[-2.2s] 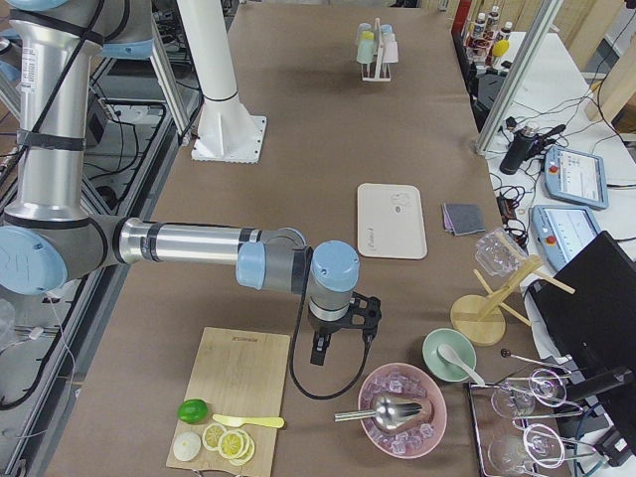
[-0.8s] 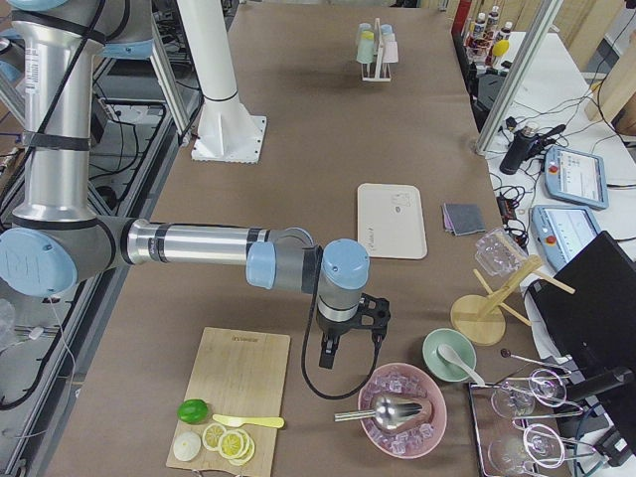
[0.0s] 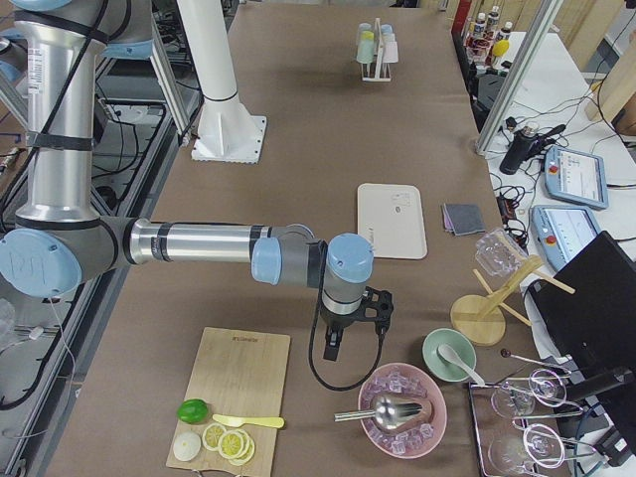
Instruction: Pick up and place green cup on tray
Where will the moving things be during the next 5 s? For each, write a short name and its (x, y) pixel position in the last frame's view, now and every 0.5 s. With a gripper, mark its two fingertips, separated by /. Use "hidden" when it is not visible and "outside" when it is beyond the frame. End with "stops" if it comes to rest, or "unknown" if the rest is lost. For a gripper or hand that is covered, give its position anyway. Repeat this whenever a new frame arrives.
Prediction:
robot's left gripper: outside outside outside outside outside outside/(338, 7) (335, 17)/(323, 28) (330, 34)/(315, 46) (339, 48)/(324, 60) (342, 51)/(329, 57) (348, 50)/(339, 47)
robot's right gripper: (336, 319)/(331, 354) (337, 314)/(332, 348) (350, 284)/(348, 315) (374, 256)/(373, 284) (390, 240)/(392, 266) (394, 239)/(396, 262) (392, 246)/(394, 267) (395, 247)/(397, 263) (394, 249)/(396, 261) (394, 255)/(394, 257) (394, 255)/(394, 256)

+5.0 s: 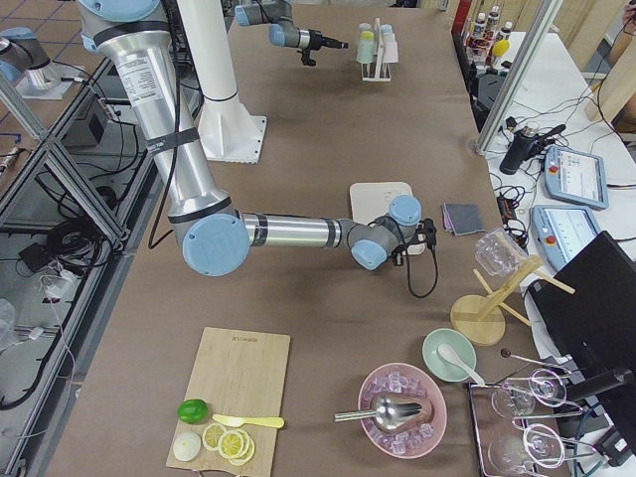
cream rectangular tray: (387, 219) (382, 185) (378, 151) (371, 143) (364, 141) (358, 139) (357, 141) stops
robot's left gripper: (348, 50)/(339, 47) (350, 55)/(341, 49) (358, 59)/(350, 51) (363, 56)/(355, 49) (367, 55)/(358, 47) (369, 55)/(361, 47) (371, 55)/(363, 47) stops
robot's right gripper: (394, 255)/(394, 256) (396, 233)/(396, 234) (382, 181)/(382, 182) (366, 153)/(366, 154) (357, 153)/(357, 154) (358, 162)/(358, 163) (360, 170)/(360, 171) (363, 170)/(363, 176) (377, 170)/(375, 191) (383, 195)/(384, 220) (364, 238)/(370, 265)

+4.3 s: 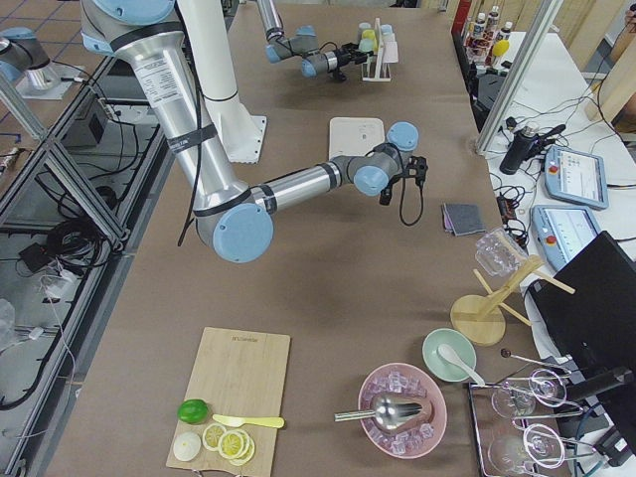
pale green cup: (365, 51) (365, 48) (366, 46) (367, 42) (367, 33) (365, 28) (363, 25) (358, 29) (357, 38) (358, 53) (360, 68)
robot's left gripper: (373, 56)/(364, 48) (373, 55)/(367, 49) (374, 54)/(367, 49) (375, 49)/(369, 44) (375, 39)/(368, 35) (375, 32)/(369, 29) (371, 28)/(365, 28) (368, 27)/(361, 31) (365, 36)/(355, 47) (365, 52)/(356, 66) (367, 73)/(359, 85)
robot's right gripper: (384, 181)/(382, 204) (375, 219)/(378, 246) (349, 264)/(358, 293) (335, 285)/(349, 314) (312, 319)/(320, 353) (308, 332)/(313, 367) (316, 346)/(318, 383) (330, 336)/(322, 372) (338, 346)/(330, 383) (344, 343)/(335, 379) (344, 335)/(334, 371)

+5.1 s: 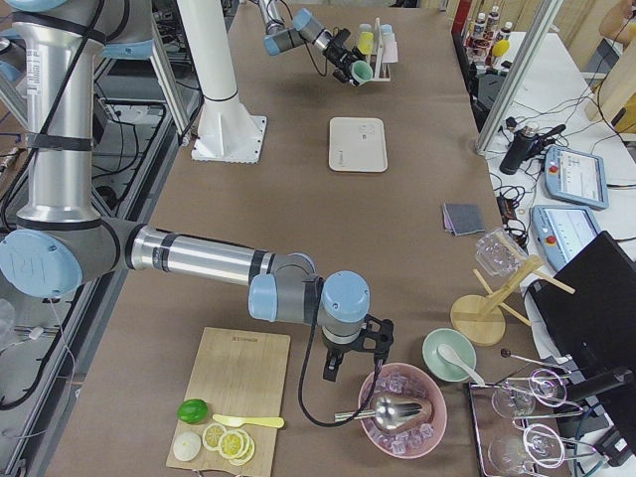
pale green cup: (361, 72) (362, 88) (363, 103) (364, 115) (365, 123) (365, 124) (365, 125) (366, 126) (365, 127) (363, 128) (361, 130)
robot's left gripper: (368, 77)/(359, 88) (373, 90)/(364, 101) (370, 112)/(359, 120) (372, 126)/(362, 133) (372, 131)/(361, 137) (372, 132)/(362, 138) (372, 133)/(362, 139) (373, 132)/(363, 138) (373, 132)/(362, 138) (371, 128)/(356, 135) (370, 122)/(355, 128)
robot's right gripper: (342, 335)/(333, 371) (339, 341)/(329, 376) (336, 352)/(324, 388) (343, 349)/(332, 385) (345, 348)/(335, 384) stops

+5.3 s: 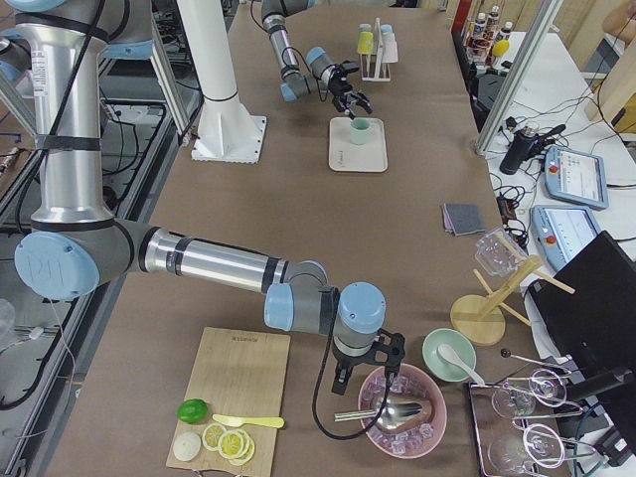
robot's left gripper: (371, 115)/(355, 120) (384, 99)/(368, 104) (400, 86)/(384, 94) (419, 49)/(407, 58) (403, 24)/(393, 33) (397, 9)/(388, 17) outside outside outside stops
robot's right gripper: (350, 349)/(341, 385) (351, 348)/(341, 384) (351, 348)/(342, 384) (353, 346)/(344, 382) (355, 344)/(348, 380) stops

